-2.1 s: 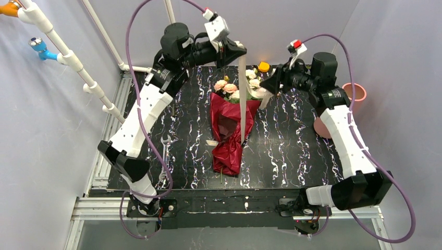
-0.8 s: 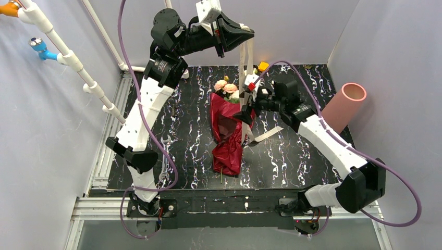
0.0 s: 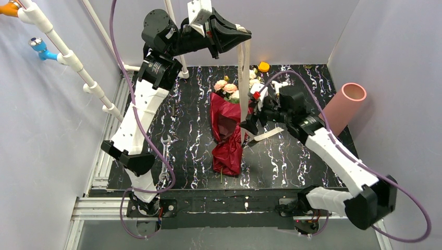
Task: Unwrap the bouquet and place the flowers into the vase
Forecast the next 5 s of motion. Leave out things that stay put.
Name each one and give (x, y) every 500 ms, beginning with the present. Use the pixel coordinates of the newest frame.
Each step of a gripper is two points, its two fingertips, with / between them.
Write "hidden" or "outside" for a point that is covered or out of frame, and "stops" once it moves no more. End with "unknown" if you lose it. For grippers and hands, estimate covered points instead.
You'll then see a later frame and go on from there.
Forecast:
beige ribbon: (247, 90) (242, 80) (242, 80) (246, 87) (243, 86) (234, 79) (216, 66) (168, 104) (143, 134) (144, 149) (140, 152)
robot's left gripper: (251, 34)/(251, 34) (241, 17)/(241, 17) (193, 53)/(195, 54) (203, 68)/(213, 81) (236, 68)/(240, 84) (249, 78)/(250, 82) (217, 68)/(217, 68) (157, 97)/(157, 97) (140, 122)/(155, 130) (190, 109)/(202, 116) (206, 114)/(217, 117)
robot's right gripper: (238, 124)/(248, 106) (236, 110)/(237, 109) (247, 69)/(247, 69) (245, 66)/(245, 66) (241, 66)/(241, 66) (239, 54)/(239, 54) (237, 63)/(245, 57) (240, 92)/(251, 84) (245, 110)/(255, 102) (229, 130)/(239, 121) (231, 123)/(231, 123)

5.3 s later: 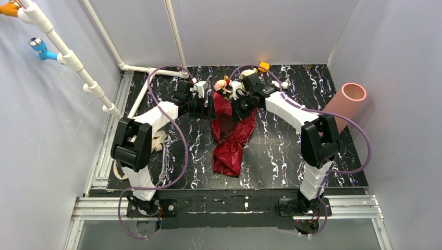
red and maroon wrapping paper: (231, 133) (240, 136) (249, 139) (251, 141) (251, 141) (251, 141) (250, 142) (249, 142) (249, 142) (248, 142) (241, 140)
robot's left gripper: (206, 115)/(217, 118) (212, 113)/(212, 113) (208, 112)/(208, 112) (206, 111)/(210, 111) (208, 95)/(221, 106) (231, 125)/(241, 140) (229, 124)/(231, 127) (200, 110)/(202, 111) (237, 126)/(245, 140) (233, 128)/(235, 131) (195, 113)/(195, 113)
robot's right gripper: (232, 122)/(232, 122) (267, 111)/(267, 111) (300, 141)/(300, 141) (292, 147)/(299, 135) (270, 134)/(276, 125) (268, 142)/(268, 141) (271, 148)/(271, 148) stops

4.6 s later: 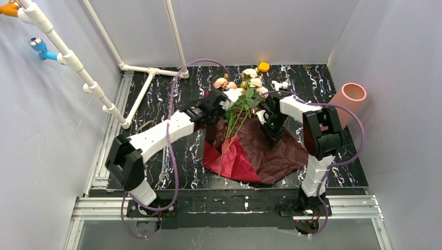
red and maroon wrapping paper: (248, 142) (241, 140) (242, 140) (243, 140) (244, 140) (244, 139) (243, 139) (242, 139) stops
white rose stem with bud: (234, 115) (235, 115) (236, 115) (238, 115) (240, 115) (242, 115) stops
robot's left gripper: (213, 116)/(213, 116) (182, 122)/(182, 122) (184, 130)/(184, 130) (182, 130)/(182, 130) (181, 130)/(181, 130) (178, 127)/(178, 127) (178, 111)/(194, 120) (211, 112)/(215, 129) (226, 131)/(228, 148) (229, 137)/(229, 145) (218, 147)/(216, 158)
robot's right gripper: (271, 148)/(271, 148) (271, 148)/(271, 148) (257, 140)/(259, 138) (224, 141)/(226, 137) (227, 144)/(229, 140) (243, 142)/(245, 137) (246, 139)/(248, 134) (244, 136)/(248, 131) (247, 137)/(251, 133) stops

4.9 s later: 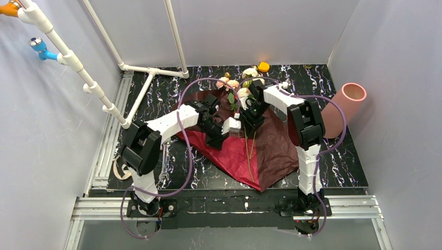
red and maroon wrapping paper: (240, 138) (238, 138) (236, 138) (234, 138) (235, 138) (234, 138) (232, 143) (230, 147) (231, 148) stops
robot's left gripper: (222, 149)/(222, 150) (225, 135)/(224, 150) (222, 149)/(222, 153) (203, 170)/(199, 177) (222, 144)/(219, 159) (220, 158)/(220, 158) (201, 188)/(197, 192) (208, 152)/(203, 173) (198, 120)/(211, 135) (192, 115)/(207, 127) (190, 113)/(206, 125)
robot's right gripper: (248, 136)/(252, 133) (248, 135)/(252, 133) (248, 135)/(251, 133) (249, 134)/(251, 133) (249, 134)/(251, 134) (250, 134)/(251, 134) (250, 134)/(251, 134) (244, 130)/(248, 128) (246, 119)/(251, 116) (241, 117)/(246, 115) (242, 118)/(243, 117)

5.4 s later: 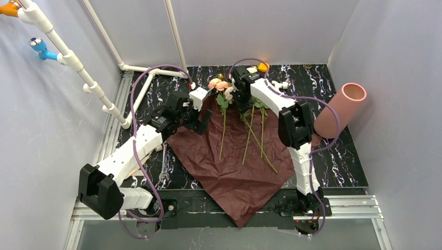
white rose stem with bud: (244, 115) (258, 86) (272, 57) (290, 30) (343, 25) (397, 30) (397, 39) (380, 42) (362, 48) (347, 62) (343, 63)
robot's left gripper: (191, 114)/(207, 125) (203, 108)/(217, 120) (211, 101)/(224, 115) (220, 103)/(231, 116) (226, 99)/(236, 112) (231, 94)/(240, 106) (231, 94)/(240, 105) (224, 93)/(236, 102) (213, 98)/(228, 103) (210, 99)/(224, 103) (214, 108)/(225, 112)
robot's right gripper: (241, 113)/(242, 113) (241, 87)/(242, 87) (249, 51)/(250, 51) (290, 27)/(291, 27) (365, 0)/(366, 0) outside (410, 20)/(412, 21) (377, 44)/(378, 45) (349, 66)/(358, 67) (348, 66)/(369, 69) (326, 60)/(348, 59)

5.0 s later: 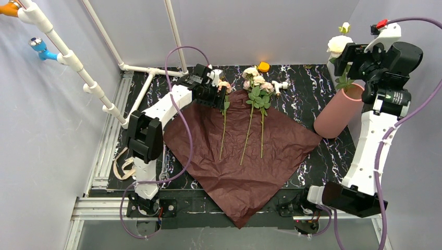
peach rose stem with bud: (223, 104) (221, 104) (219, 103) (229, 93) (238, 60) (256, 51) (275, 46) (309, 41) (370, 38) (396, 39) (392, 43)
robot's left gripper: (212, 105)/(224, 109) (221, 117)/(229, 120) (222, 119)/(224, 120) (225, 110)/(225, 110) (238, 83)/(238, 83) (246, 83)/(246, 83) (243, 85)/(246, 88) (239, 83)/(252, 97) (242, 89)/(254, 101) stops
robot's right gripper: (335, 59)/(358, 59) (308, 66)/(326, 63) (283, 74)/(299, 68) (268, 77)/(282, 73) (244, 75)/(256, 71) (237, 65)/(245, 64) (243, 56)/(243, 56) (261, 50)/(261, 50) (346, 43)/(347, 43) (404, 22)/(405, 22) (402, 27)/(403, 27)

